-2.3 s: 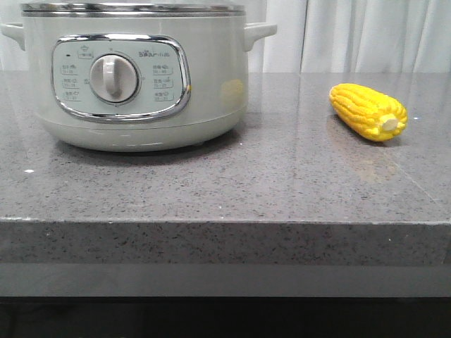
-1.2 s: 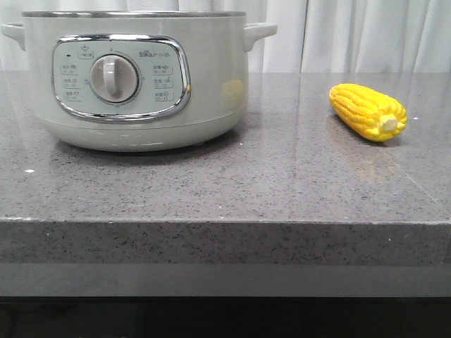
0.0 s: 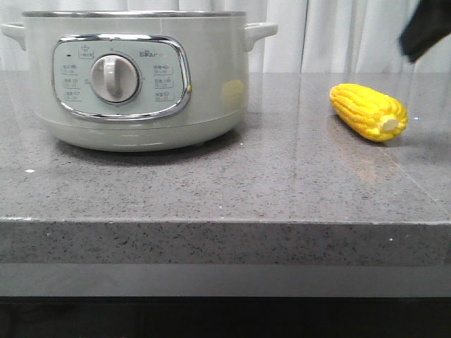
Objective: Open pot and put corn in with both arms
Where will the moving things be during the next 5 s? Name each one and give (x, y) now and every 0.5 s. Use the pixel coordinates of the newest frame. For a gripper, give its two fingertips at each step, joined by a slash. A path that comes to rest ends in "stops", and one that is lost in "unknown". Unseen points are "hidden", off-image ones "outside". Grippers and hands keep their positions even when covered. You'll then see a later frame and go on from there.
yellow corn cob: (367, 112) (367, 107) (369, 73) hidden hidden hidden hidden hidden hidden hidden hidden
robot's right gripper: (416, 47)/outside (346, 100)/(384, 105) (353, 65)/(380, 69) outside (155, 20)/(183, 25) (150, 17)/(187, 23) outside outside outside outside outside

